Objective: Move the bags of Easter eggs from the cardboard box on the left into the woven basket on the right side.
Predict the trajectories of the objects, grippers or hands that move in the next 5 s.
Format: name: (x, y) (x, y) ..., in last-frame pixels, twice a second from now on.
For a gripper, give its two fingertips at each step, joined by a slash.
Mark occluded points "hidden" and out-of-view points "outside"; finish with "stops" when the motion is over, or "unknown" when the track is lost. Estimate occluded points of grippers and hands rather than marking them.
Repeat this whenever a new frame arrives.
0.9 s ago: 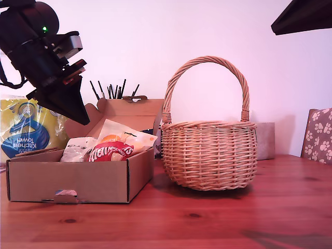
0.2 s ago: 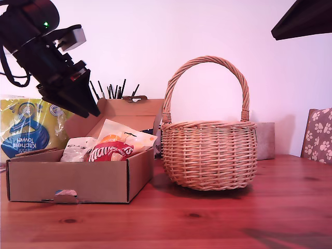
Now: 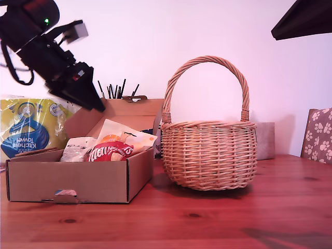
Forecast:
red Maltesers bag: (110, 157) (109, 157) (110, 158) (110, 161) (108, 165) (105, 163) (111, 122) (160, 83) (205, 65) (213, 102) hidden
cream and orange candy bag: (125, 141) (124, 141) (125, 142) (128, 149) (126, 154) (122, 153) (122, 115) (162, 74) (203, 52) (214, 90) (211, 118)
white bag with barcode: (81, 154) (81, 154) (82, 154) (82, 157) (84, 157) (86, 157) (91, 156) stops
robot's left gripper: (91, 110)/(103, 111) (103, 110)/(114, 114) (109, 144)/(119, 146) (109, 159)/(117, 158) (109, 169)/(116, 169) (110, 172)/(110, 172) (108, 101)/(108, 100) (159, 79)/(160, 78) (205, 41)/(206, 41) (210, 106)/(210, 106) (207, 107)/(219, 108)
robot's right gripper: (271, 36)/(271, 37) (271, 36)/(271, 37) (271, 36)/(271, 37) (274, 39)/(274, 39) (275, 40)/(276, 41) (277, 41)/(277, 42) (275, 50)/(276, 50) (290, 54)/(290, 54) (331, 34)/outside outside outside

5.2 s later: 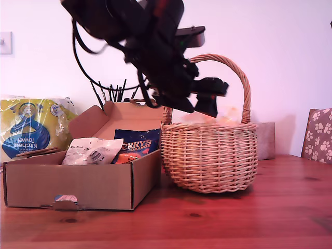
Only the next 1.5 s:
robot's left gripper: (195, 110)/(217, 114) (158, 51)/(179, 50) (94, 83)/(108, 86) (95, 97)/(107, 104)

